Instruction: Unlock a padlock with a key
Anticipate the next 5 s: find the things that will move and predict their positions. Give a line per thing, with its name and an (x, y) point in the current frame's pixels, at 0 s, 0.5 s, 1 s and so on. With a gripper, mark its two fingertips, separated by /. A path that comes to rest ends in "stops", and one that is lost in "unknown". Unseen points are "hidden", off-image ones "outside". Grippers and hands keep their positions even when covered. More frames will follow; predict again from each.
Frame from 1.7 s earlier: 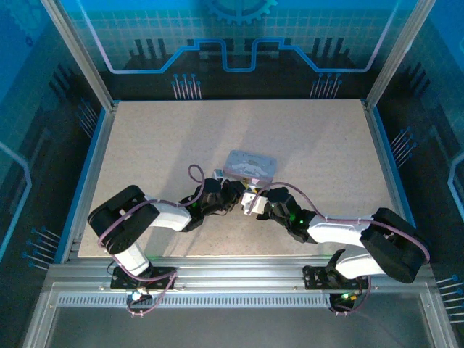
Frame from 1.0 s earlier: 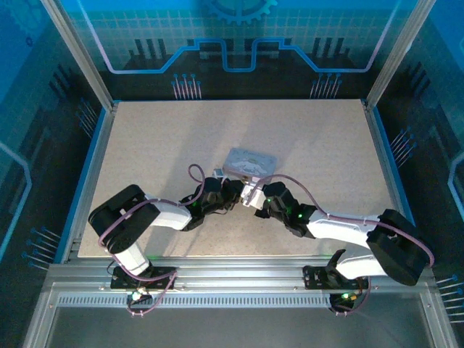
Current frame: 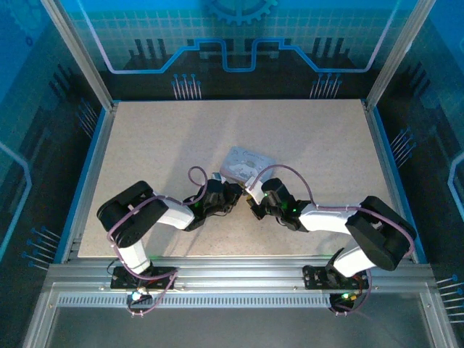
small blue padlock: (242, 188) (244, 188) (247, 189) (252, 190) (257, 191) stops
small silver key: (246, 193) (248, 193) (252, 193) (258, 193) (262, 195) (261, 199) (256, 198) (252, 198) stops
robot's left gripper: (243, 188)/(243, 187) (244, 190)/(245, 189) (244, 196)/(249, 188) (233, 187)/(241, 179) (211, 178)/(224, 168) (217, 172)/(233, 164) (222, 173)/(237, 168) (221, 177)/(236, 172) (224, 181)/(238, 175) stops
robot's right gripper: (250, 197)/(250, 197) (251, 198)/(251, 198) (254, 195)/(254, 195) (259, 195)/(259, 195) (265, 199)/(265, 199) (264, 199)/(267, 198) (263, 191)/(268, 190) (260, 181)/(266, 179) (263, 190)/(268, 189) (260, 189)/(265, 189) (258, 188)/(262, 189)

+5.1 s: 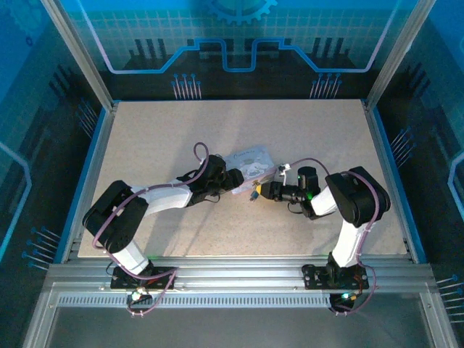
small blue padlock: (254, 194) (254, 194) (254, 194) (256, 191) (260, 187) (268, 190) (275, 199) (280, 205) stops
small silver key: (252, 199) (252, 199) (251, 199) (252, 197) (256, 193) (263, 195) (270, 205) (274, 211) stops
robot's left gripper: (225, 182)/(240, 176) (225, 183)/(240, 177) (224, 184)/(239, 178) (224, 185)/(238, 179) (222, 186)/(238, 180) (205, 175)/(226, 168) (182, 169)/(205, 160) (152, 166)/(176, 155) (137, 177)/(164, 172) (141, 174)/(167, 171) (151, 164)/(175, 164)
robot's right gripper: (258, 188)/(262, 188) (255, 187)/(258, 188) (257, 188)/(257, 188) (259, 186)/(259, 186) (265, 182)/(265, 182) (275, 181)/(275, 181) (281, 200)/(283, 201) (298, 178)/(309, 182) (314, 170)/(336, 173) (304, 169)/(327, 168) (299, 164)/(322, 161)

